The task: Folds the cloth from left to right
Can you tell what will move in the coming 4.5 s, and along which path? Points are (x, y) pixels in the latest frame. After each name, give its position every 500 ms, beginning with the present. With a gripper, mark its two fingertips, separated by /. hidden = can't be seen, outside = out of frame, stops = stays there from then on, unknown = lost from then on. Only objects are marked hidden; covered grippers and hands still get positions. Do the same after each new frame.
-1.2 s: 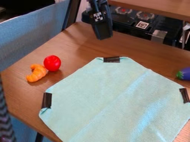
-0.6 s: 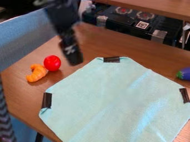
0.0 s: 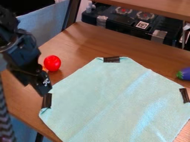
light mint-green cloth: (115, 106) (115, 106) (115, 106) (115, 106) (115, 106) (120, 106) (130, 106) (140, 104) (152, 102) (157, 103)
black robot gripper: (47, 93)/(26, 85) (52, 97)/(31, 99) (52, 100)/(36, 102) (51, 104)/(42, 105) (51, 108)/(47, 109) (68, 100)/(65, 101) (100, 86)/(96, 87) (149, 80)/(146, 81) (180, 87)/(178, 87) (189, 96)/(188, 97)

